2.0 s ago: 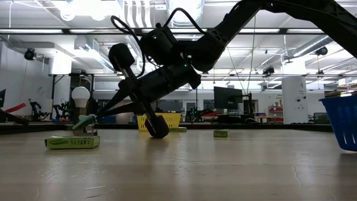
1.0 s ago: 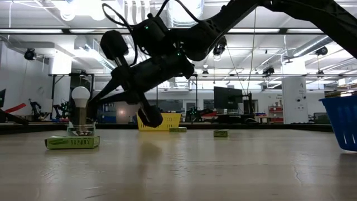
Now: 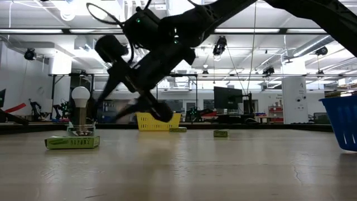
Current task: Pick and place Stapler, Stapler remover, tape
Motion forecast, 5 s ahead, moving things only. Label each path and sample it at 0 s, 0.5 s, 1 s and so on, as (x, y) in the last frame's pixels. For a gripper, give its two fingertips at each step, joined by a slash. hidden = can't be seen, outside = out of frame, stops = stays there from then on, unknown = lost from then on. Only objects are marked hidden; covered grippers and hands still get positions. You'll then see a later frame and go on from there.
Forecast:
mint green and clear stapler: (81, 130) (85, 131) (88, 132) (84, 123) (80, 113) hidden hidden hidden hidden hidden hidden
robot's right gripper: (95, 107)/(108, 120) (91, 113)/(104, 124) (95, 124)/(108, 133) (98, 129)/(105, 133) (89, 107)/(89, 107) (88, 41)/(88, 41) outside outside outside outside outside

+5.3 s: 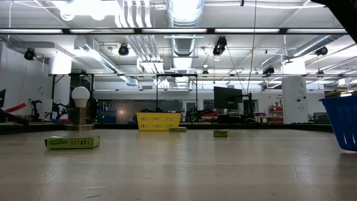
small green box: (221, 134) (221, 134) (221, 134) (221, 134) (221, 134) (221, 134) (221, 134) (221, 134) (225, 131) (230, 129) (234, 126)
robot's left gripper: outside outside outside outside (93, 1)/outside outside outside outside outside outside (77, 2)/outside
robot's right gripper: outside outside (124, 5)/(132, 21) (145, 25)/(151, 38) (212, 86)/(212, 89) (231, 84)/(227, 93) outside/(182, 13) (200, 50)/(208, 70) (215, 103)/(215, 111) (221, 120)/(219, 125) (221, 132)/(220, 136)

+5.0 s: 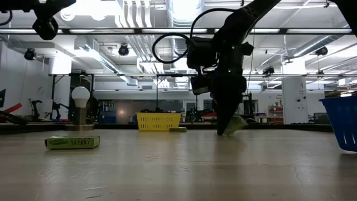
small green box: (234, 126) (238, 132) (229, 127) (212, 115) (195, 103) (172, 92) (170, 104) (172, 106) hidden hidden hidden
robot's right gripper: (221, 132)/(220, 136) (245, 132)/(241, 135) (240, 136)/(240, 138) (233, 136)/(232, 136) (194, 105)/(194, 106) (162, 88)/(167, 91) (167, 102)/(172, 105) (167, 105)/(174, 108) (166, 94)/(177, 100) (178, 107)/(181, 111) (180, 122)/(184, 122)

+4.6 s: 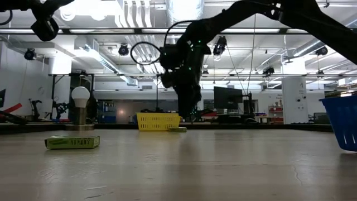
small green box: (73, 142) (73, 142) (73, 142) (73, 142) (73, 142) (73, 142) (73, 142) (73, 142) (73, 142) (79, 141) (113, 122)
robot's left gripper: (75, 1)/outside (74, 2)/outside (74, 2)/outside (74, 2)/outside outside outside (61, 39)/(59, 17) (87, 81)/(79, 61) (74, 133)/(61, 130) (75, 146)/(70, 147) (92, 143)/(93, 142)
robot's right gripper: (180, 113)/(184, 116) (178, 123)/(183, 122) (177, 123)/(181, 123) (178, 123)/(184, 124) (174, 103)/(176, 106) (169, 34)/(169, 34) (217, 2)/(217, 2) (254, 3)/(254, 3) outside outside (289, 31)/(289, 31)

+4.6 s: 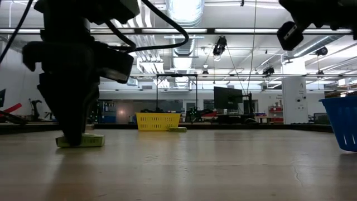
small green box: (80, 141) (121, 117) (161, 94) (161, 95) (161, 109) hidden hidden hidden hidden hidden hidden
robot's left gripper: (77, 145)/(74, 146) (105, 138)/(108, 137) (163, 98)/(170, 95) (156, 95)/(162, 92) (161, 106)/(167, 104) (158, 117)/(166, 114) (165, 105)/(176, 100) (181, 88)/(185, 84) (176, 112)/(175, 113) (182, 117)/(180, 121) (184, 122)/(183, 126)
robot's right gripper: outside/(278, 0) (291, 41)/(291, 41) (289, 50)/(289, 50) stops

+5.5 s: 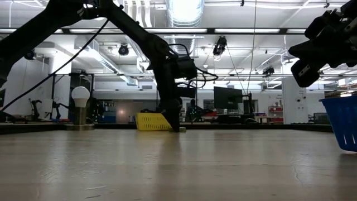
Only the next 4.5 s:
small green box: (177, 130) (184, 123) (165, 97) (148, 112) hidden hidden hidden hidden hidden hidden
robot's left gripper: (179, 128)/(178, 131) (182, 124)/(182, 125) (167, 96)/(172, 95) (150, 110)/(156, 109) (144, 120)/(152, 118) (144, 117)/(158, 113) (138, 117)/(152, 114) (150, 90)/(161, 84) (159, 45)/(159, 44) (99, 43)/(97, 40)
robot's right gripper: (290, 52)/(290, 52) (290, 53)/(290, 53) (290, 53)/(290, 53) (290, 53)/(290, 53) (290, 53)/(290, 53) (290, 53)/(290, 53) (290, 53)/(290, 53) (290, 53)/(290, 53) (290, 53)/(290, 53) (280, 45)/(280, 45)

